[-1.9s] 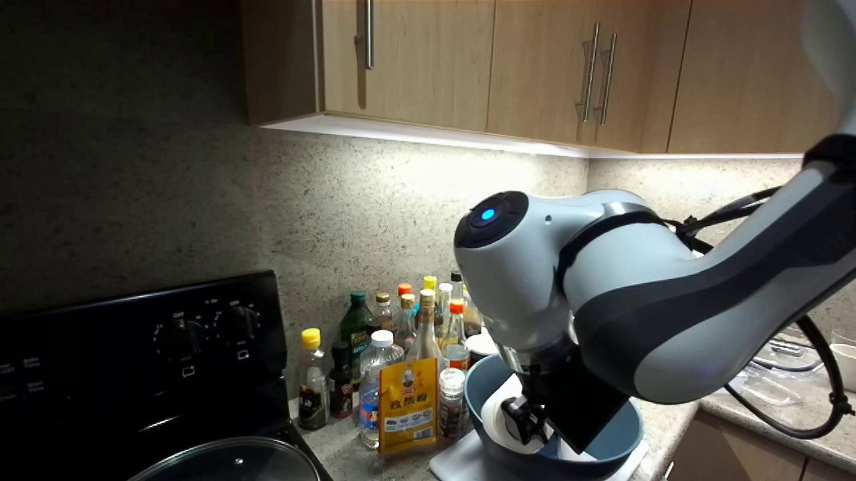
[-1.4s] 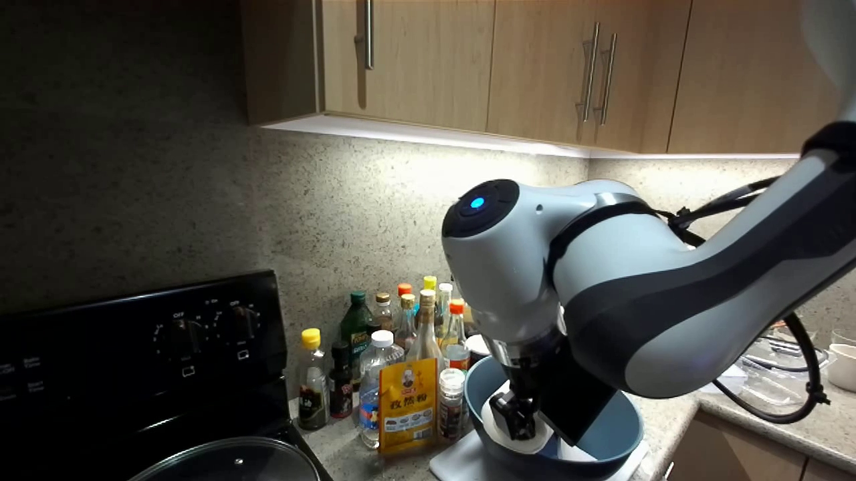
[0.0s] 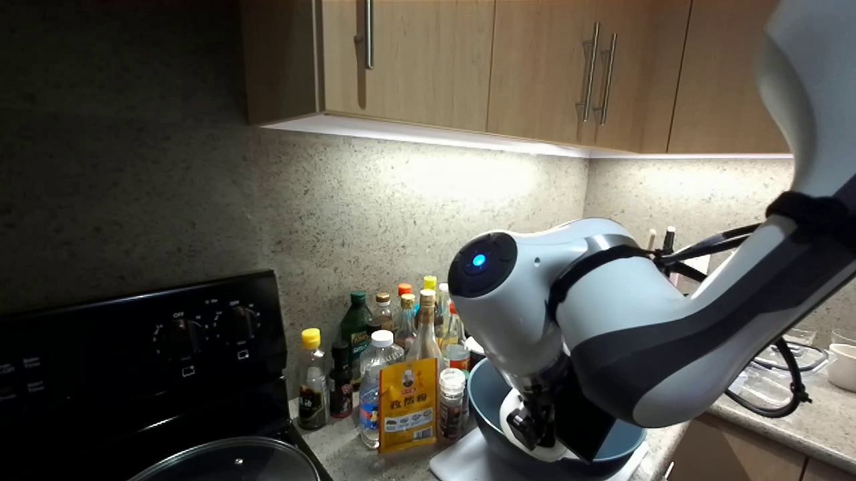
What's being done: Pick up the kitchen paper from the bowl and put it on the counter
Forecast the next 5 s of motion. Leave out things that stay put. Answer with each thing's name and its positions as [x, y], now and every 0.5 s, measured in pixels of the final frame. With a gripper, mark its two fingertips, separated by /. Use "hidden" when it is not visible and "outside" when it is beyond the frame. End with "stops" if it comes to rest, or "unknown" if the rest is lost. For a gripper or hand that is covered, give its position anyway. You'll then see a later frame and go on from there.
white paper towel roll: [538, 422] [543, 422] [549, 415] [560, 398] [575, 380] [587, 375] [606, 374] [649, 345] [695, 330] [718, 319] [717, 316]
gripper: [576, 384]/[545, 433] [574, 398]/[556, 426] [570, 401]/[563, 411] [589, 379]/[584, 385] [604, 358]/[597, 363] [612, 350]/[606, 354] [637, 354]/[630, 358] [687, 321]/[679, 325] [735, 299]/[726, 304] [760, 286]/[750, 291] [760, 283]/[750, 286]

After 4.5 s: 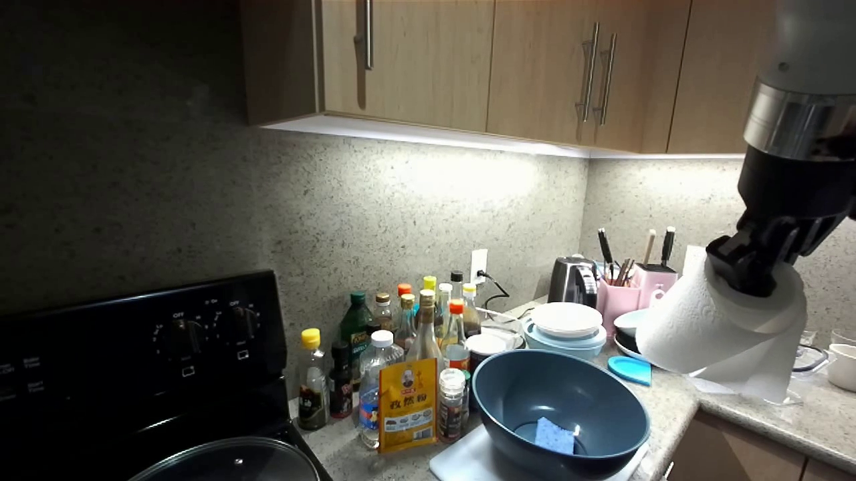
white paper towel roll: [718, 319] [717, 316] [702, 316] [690, 318] [691, 312] [695, 304] [709, 313] [717, 313] stops
gripper: [758, 287]/[748, 292] [761, 282]/[751, 286] [744, 291]/[734, 294] [732, 291]/[723, 293] [736, 285]/[726, 286] [740, 264]/[731, 264] [763, 283]/[753, 283] [771, 289]/[761, 290] [767, 282]/[757, 283] stops

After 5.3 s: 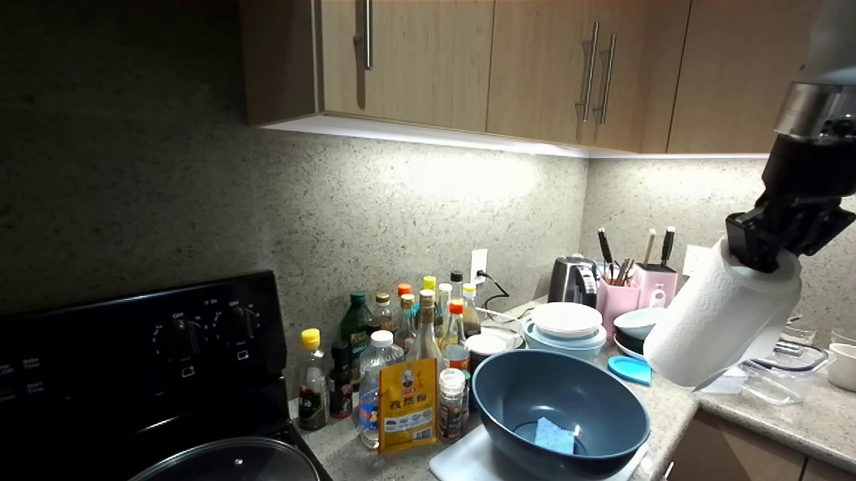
white paper towel roll: [720, 315] [703, 307] [690, 315] [708, 318] [710, 320] [713, 319] [713, 319] [712, 324] [712, 329] [712, 336] [712, 343]
gripper: [765, 283]/[755, 284] [750, 278]/[742, 278] [741, 286]/[733, 284] [757, 284]/[748, 283] [761, 282]/[752, 280] [763, 279]/[754, 277] [763, 279]/[754, 277] [759, 284]/[750, 281] [766, 290]/[758, 286] [766, 296]/[758, 292] [768, 301]/[759, 297]

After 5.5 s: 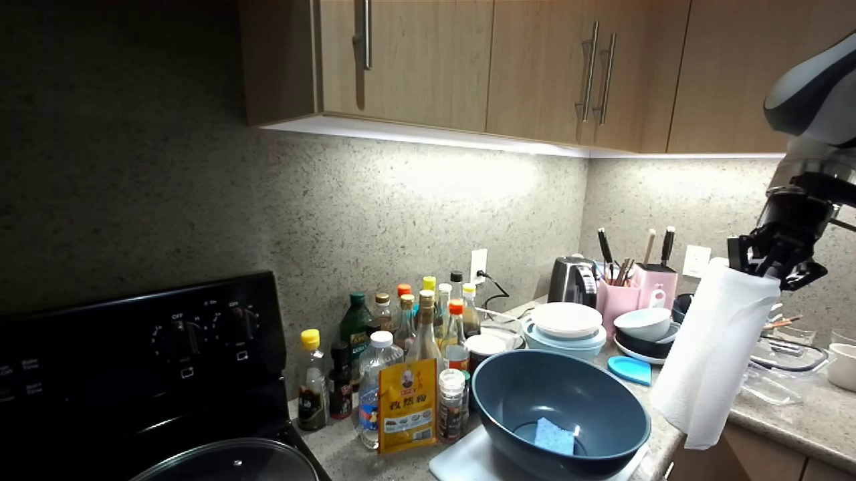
white paper towel roll: [713, 350] [705, 355] [694, 347] [683, 354] [677, 358] [671, 358] [670, 359] [671, 364] [671, 366] [671, 367] [675, 372]
gripper: [758, 310]/[749, 306] [748, 314]/[740, 311] [733, 312]/[726, 309] [722, 319]/[714, 317] [715, 323]/[708, 320] [707, 323]/[701, 320] [706, 324]/[700, 321] [705, 327]/[699, 324] [703, 329]/[697, 327] [705, 330]/[698, 327] [716, 331]/[689, 319]

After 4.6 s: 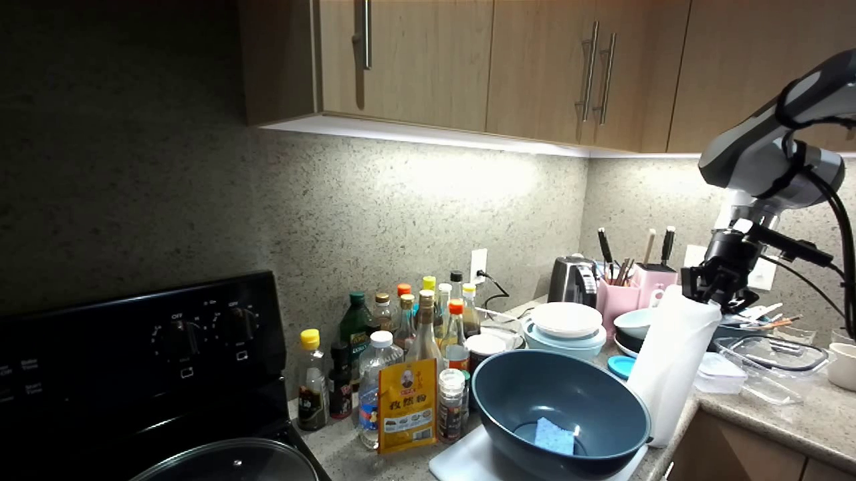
gripper: [706, 330]/[697, 326] [719, 331]/[687, 318] [728, 330]/[682, 311] [727, 330]/[682, 311] [718, 327]/[674, 309] [708, 313]/[665, 296] [707, 308]/[665, 291] [709, 310]/[666, 293] [711, 311]/[668, 294] [716, 317]/[672, 300] [725, 328]/[681, 310]

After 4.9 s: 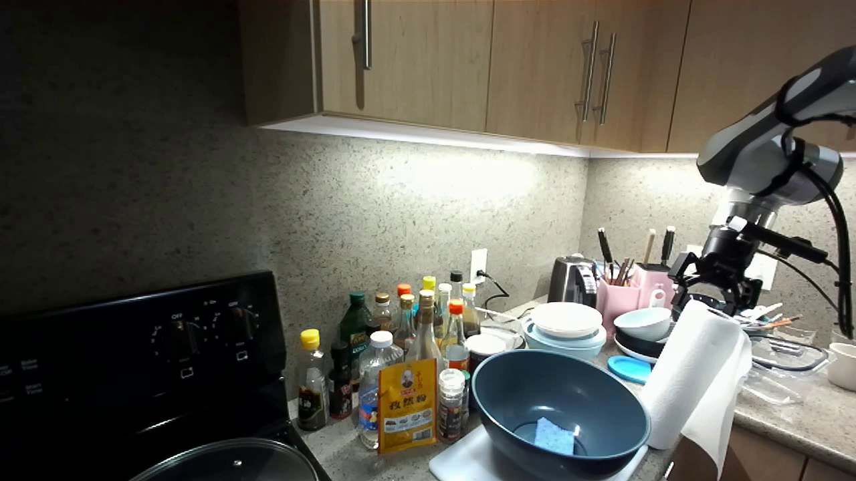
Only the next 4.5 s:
white paper towel roll: [685, 374] [684, 375] [682, 375] [680, 375] [673, 370] [661, 344] [652, 310] [646, 296] [634, 295] [640, 302]
gripper: [723, 326]/[678, 308] [717, 328]/[687, 316] [708, 326]/[696, 321] [705, 325]/[695, 321] [699, 322]/[689, 318] [693, 296]/[683, 292] [686, 267]/[677, 263] [681, 252]/[671, 248] [666, 251]/[657, 248] [671, 255]/[662, 253]

